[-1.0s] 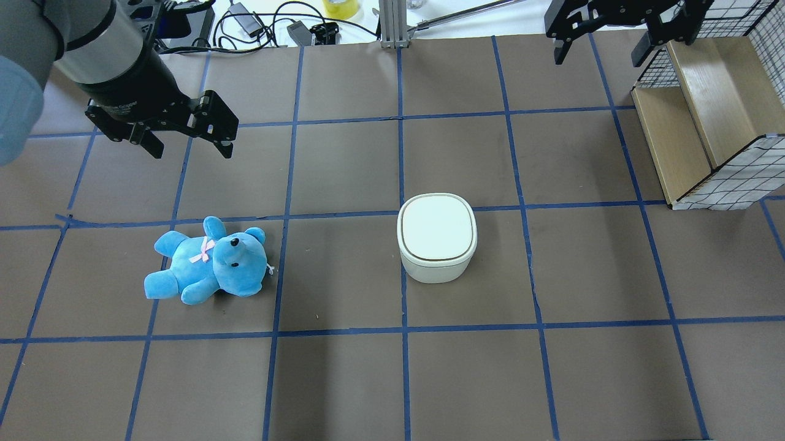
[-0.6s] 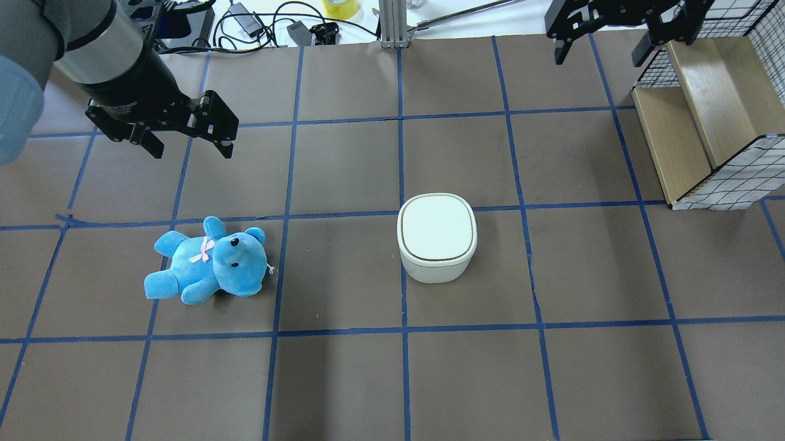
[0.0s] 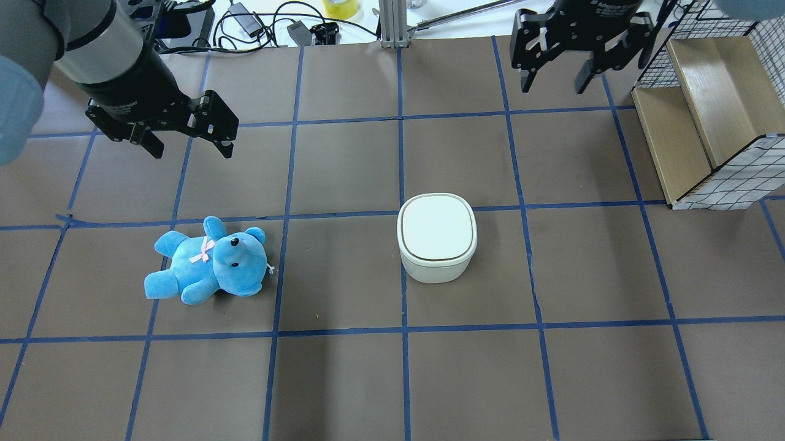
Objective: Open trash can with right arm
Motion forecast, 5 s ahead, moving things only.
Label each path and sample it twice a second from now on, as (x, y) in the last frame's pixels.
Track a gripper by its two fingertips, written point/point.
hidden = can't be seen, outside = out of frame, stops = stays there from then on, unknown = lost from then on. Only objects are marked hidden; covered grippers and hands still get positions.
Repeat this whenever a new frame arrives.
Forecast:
robot's right gripper: (521, 87)/(578, 89) (484, 172)/(487, 172) (465, 222)/(465, 222) (460, 231)/(461, 231) (460, 232)/(460, 232) (454, 194)/(477, 195) (498, 110)/(568, 117) (543, 87)/(615, 92) stops

